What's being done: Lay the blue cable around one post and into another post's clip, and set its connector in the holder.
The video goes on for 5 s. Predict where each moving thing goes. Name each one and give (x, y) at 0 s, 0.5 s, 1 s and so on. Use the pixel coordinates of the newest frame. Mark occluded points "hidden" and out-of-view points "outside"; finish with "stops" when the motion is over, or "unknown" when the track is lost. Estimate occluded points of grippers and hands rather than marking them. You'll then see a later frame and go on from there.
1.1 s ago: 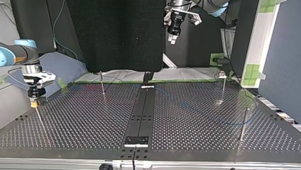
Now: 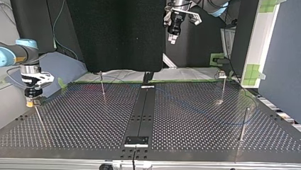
robot's left gripper: (171, 41) (171, 41) (171, 41) (172, 41) (177, 44) (181, 45) stops
robot's right gripper: (35, 101) (29, 98) (22, 94) (32, 94) (60, 81) (80, 74) (82, 72) (86, 70) (98, 68) (107, 64) (108, 64)

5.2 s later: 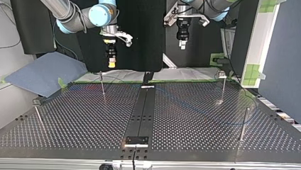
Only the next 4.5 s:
robot's right gripper: (112, 62) (127, 54) stops

